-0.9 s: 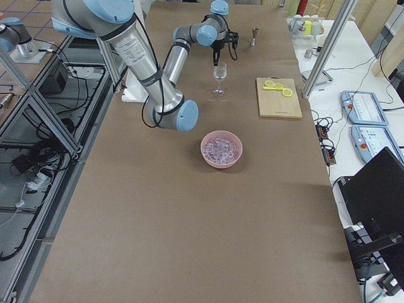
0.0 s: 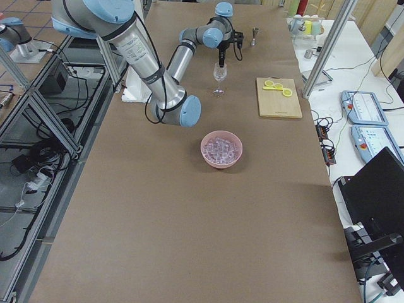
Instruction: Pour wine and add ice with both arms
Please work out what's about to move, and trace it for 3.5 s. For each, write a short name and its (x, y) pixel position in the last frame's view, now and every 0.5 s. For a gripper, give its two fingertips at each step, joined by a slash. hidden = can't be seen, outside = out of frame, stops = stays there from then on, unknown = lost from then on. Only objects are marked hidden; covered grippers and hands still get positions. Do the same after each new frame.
robot's left gripper: outside/(235, 1) outside/(235, 1) outside/(234, 1) outside outside outside stops
robot's right gripper: (222, 59)/(221, 68) (226, 62)/(226, 75) (236, 88)/(240, 101) (237, 127)/(244, 142) (225, 167)/(232, 184) (220, 188)/(224, 207) (219, 191)/(225, 210) (212, 191)/(218, 212)

